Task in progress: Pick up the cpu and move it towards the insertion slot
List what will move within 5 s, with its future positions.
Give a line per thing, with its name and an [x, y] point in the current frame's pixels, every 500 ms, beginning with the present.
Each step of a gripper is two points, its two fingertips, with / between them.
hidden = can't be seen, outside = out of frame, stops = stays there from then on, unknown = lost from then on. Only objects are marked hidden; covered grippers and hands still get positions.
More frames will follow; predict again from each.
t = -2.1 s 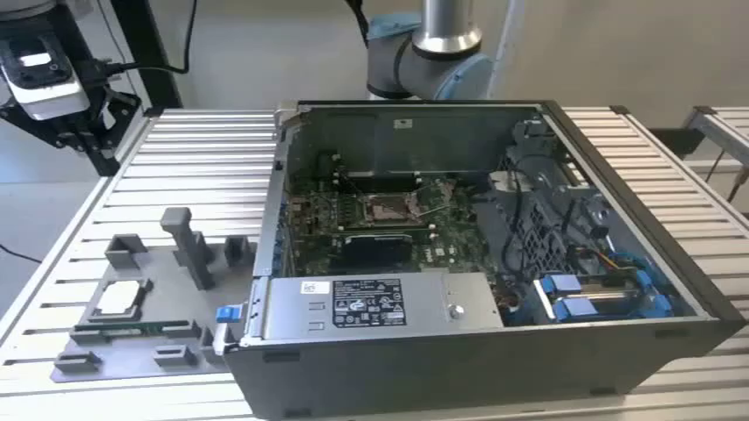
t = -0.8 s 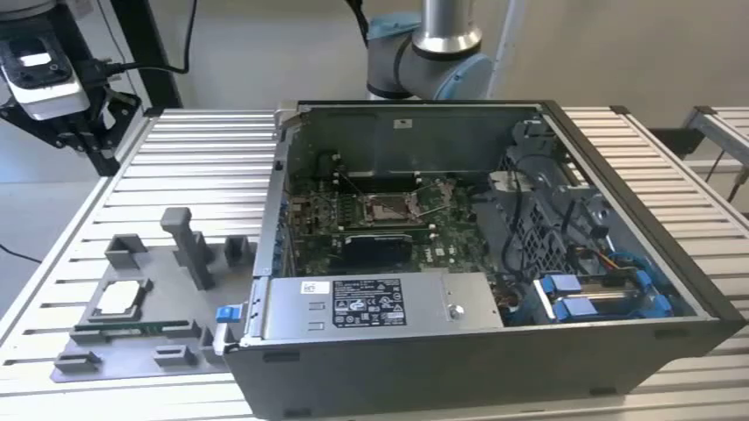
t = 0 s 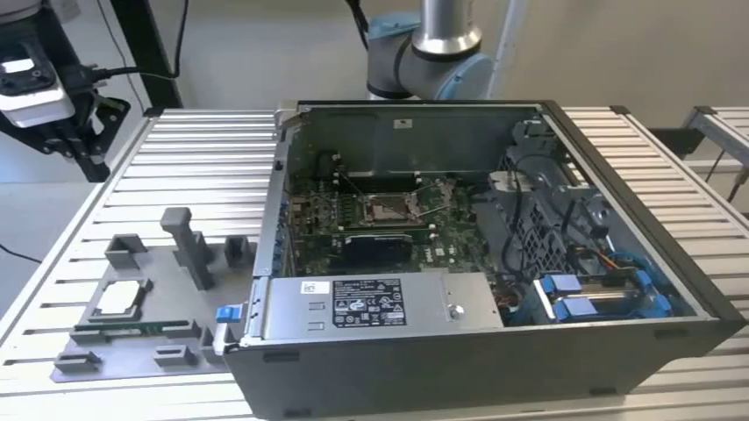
gripper: [98, 170]/[98, 170] [87, 178]/[87, 178] [79, 185]/[79, 185] [77, 187]/[77, 187] [103, 181]/[43, 181] [115, 178]/[27, 178] [115, 178]/[27, 179] [115, 178]/[27, 179] [115, 180]/[28, 180] [115, 186]/[28, 187] [117, 192]/[32, 193]

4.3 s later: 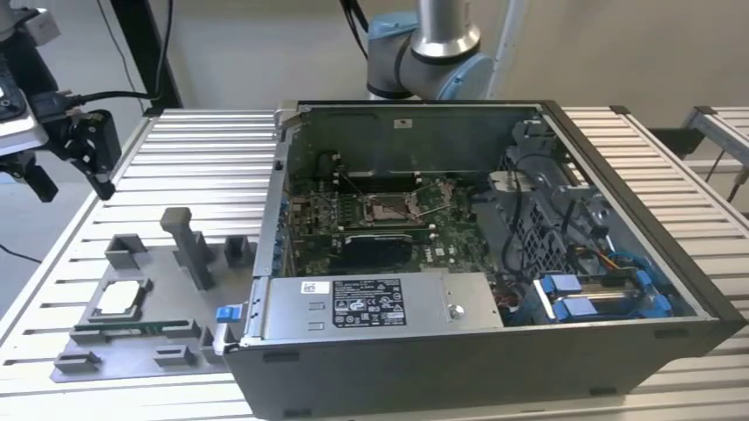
gripper: [115, 184]/[28, 184] [116, 190]/[30, 191] [119, 196]/[34, 196] [121, 201]/[38, 202] [124, 207]/[42, 207] [126, 212]/[46, 212] [128, 215]/[48, 216] [130, 219]/[51, 220] [132, 224]/[54, 226] [133, 229]/[55, 230] [133, 233]/[56, 235]

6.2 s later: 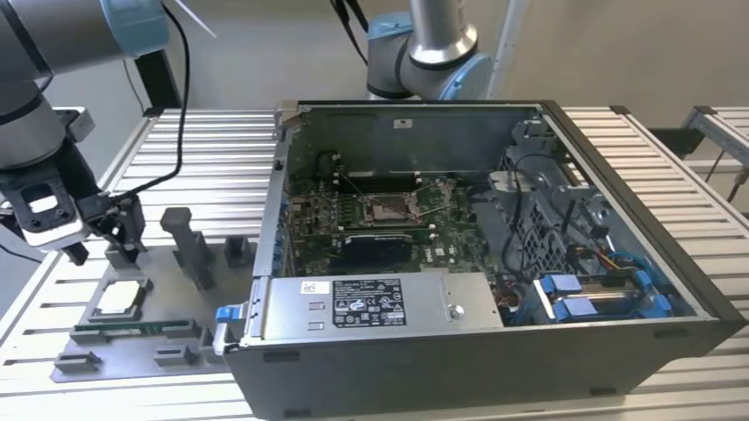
gripper: [135, 247]/[59, 249] [135, 253]/[60, 255] [136, 258]/[61, 260] [136, 263]/[61, 266] [136, 268]/[62, 271] [137, 274]/[64, 276] [138, 279]/[66, 281] [141, 282]/[68, 285] stops

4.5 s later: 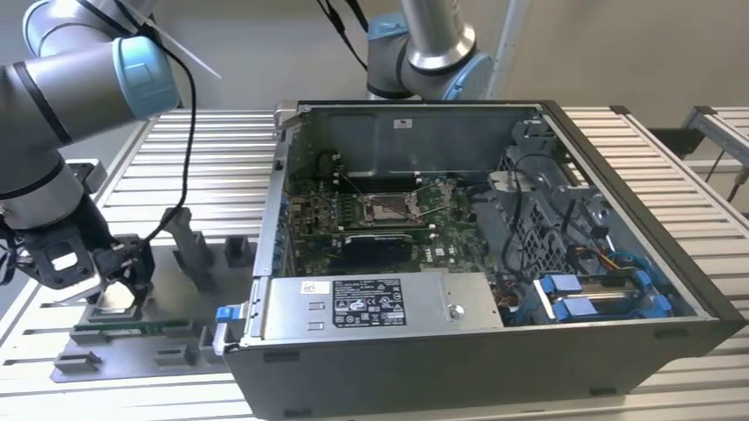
silver square CPU: [118, 297] [118, 297] [118, 297] [118, 297] [118, 297] [118, 297] [116, 295] [113, 290] [109, 287] [106, 283] [102, 279]
gripper: [142, 286]/[71, 289] [142, 287]/[71, 290] [142, 287]/[71, 290] [111, 293]/[111, 293] [111, 293]/[111, 293] [111, 293]/[111, 293] [110, 291]/[110, 291] [107, 288]/[107, 288] [105, 284]/[105, 284] [102, 280]/[102, 280] [99, 276]/[99, 276]

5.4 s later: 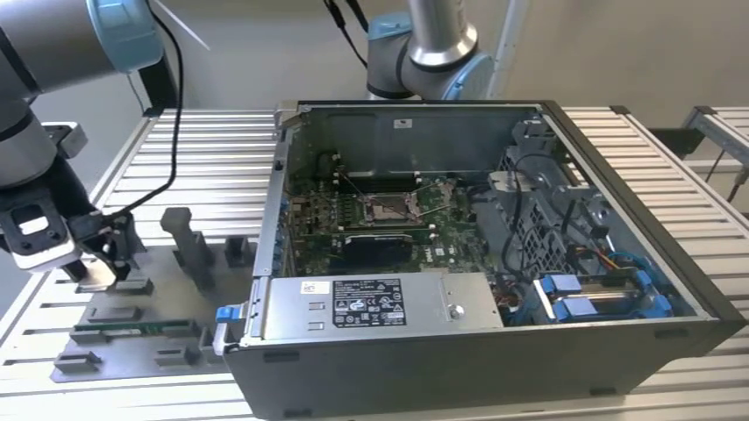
silver square CPU: [99, 276] [97, 273] [94, 270] [92, 267] [90, 265] [88, 263] [86, 261] [84, 258] stops
gripper: [96, 272]/[96, 272] [93, 267]/[93, 267] [91, 263]/[91, 263] [90, 262]/[90, 262] [89, 261]/[89, 261] [88, 260]/[88, 260] [87, 257]/[87, 257] [85, 255]/[85, 255] stops

